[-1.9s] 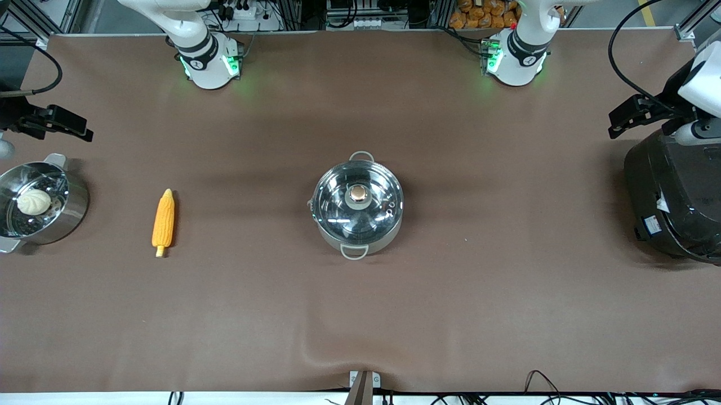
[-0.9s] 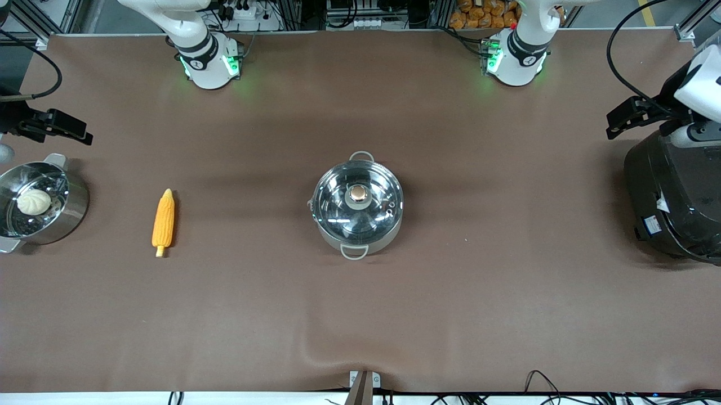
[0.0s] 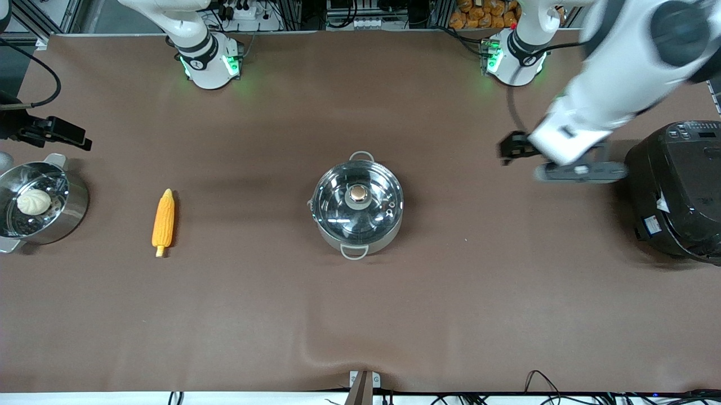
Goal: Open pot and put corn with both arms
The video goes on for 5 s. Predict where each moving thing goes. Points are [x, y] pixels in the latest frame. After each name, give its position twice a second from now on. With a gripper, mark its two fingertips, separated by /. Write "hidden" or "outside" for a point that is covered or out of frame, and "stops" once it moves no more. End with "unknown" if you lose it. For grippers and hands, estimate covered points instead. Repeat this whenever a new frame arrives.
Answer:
yellow corn cob: [163, 222] [163, 222] [163, 222] [163, 222] [163, 222] [163, 222] [162, 222] [159, 223] [159, 222] [165, 216] [199, 209]
glass pot lid with knob: [357, 201] [357, 201] [357, 201] [357, 201] [357, 201] [357, 201] [357, 201] [364, 196] [396, 190] [468, 193] [527, 193]
robot's left gripper: [504, 162]/[547, 162] [404, 182]/[442, 181] [354, 193]/[389, 188] [343, 194]/[377, 189] [346, 198]/[376, 194] [348, 197]/[367, 195] [348, 197]/[366, 195] [350, 194]/[368, 192] [380, 181]/[400, 178] [456, 190]/[478, 187] [525, 190]/[546, 189]
robot's right gripper: [46, 143]/[89, 146] [61, 162]/[101, 165] [102, 195]/[137, 197] [132, 221]/[164, 222] [147, 229]/[177, 228] [147, 226]/[175, 223] [150, 224]/[172, 222] [155, 224]/[169, 223] [152, 224]/[165, 222] [158, 219]/[171, 216] [194, 210]/[208, 209]

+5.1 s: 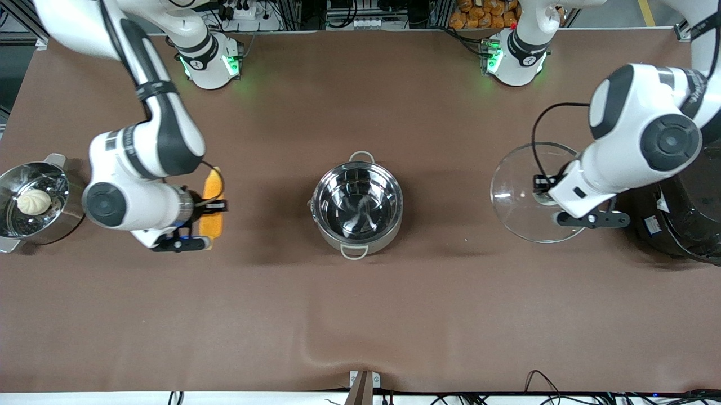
yellow corn cob: [212, 207] [271, 193] [322, 178] [346, 188] [355, 200] [355, 205] [358, 206] stops
glass pot lid with knob: [543, 192] [560, 205] [560, 213] [552, 217] [542, 220] [530, 222] stops
robot's left gripper: [538, 191]/[559, 191] [558, 202]/[577, 204] [556, 210]/[575, 211] [549, 212]/[566, 213] [542, 217]/[559, 218] [525, 218]/[542, 219] [525, 218]/[545, 219] [543, 219]/[578, 220] [590, 184]/[635, 184] [607, 150]/[656, 149] [612, 139]/[662, 138]
robot's right gripper: [208, 208]/[222, 207] [268, 191]/[282, 194] [319, 177]/[333, 179] [340, 185]/[354, 187] [351, 197]/[364, 199] [351, 204]/[363, 206] [348, 203]/[368, 206] [339, 206]/[370, 210] [266, 215]/[299, 217] [154, 208]/[187, 203] [60, 171]/[101, 165]

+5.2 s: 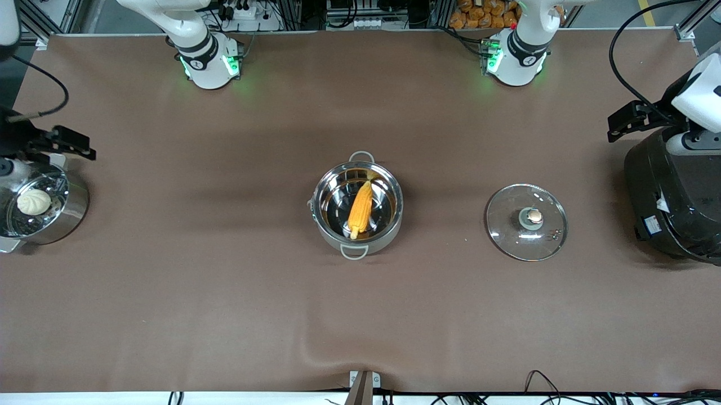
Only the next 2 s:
robot's right gripper: [50, 161]/[92, 155] [35, 149]/[80, 146] stops

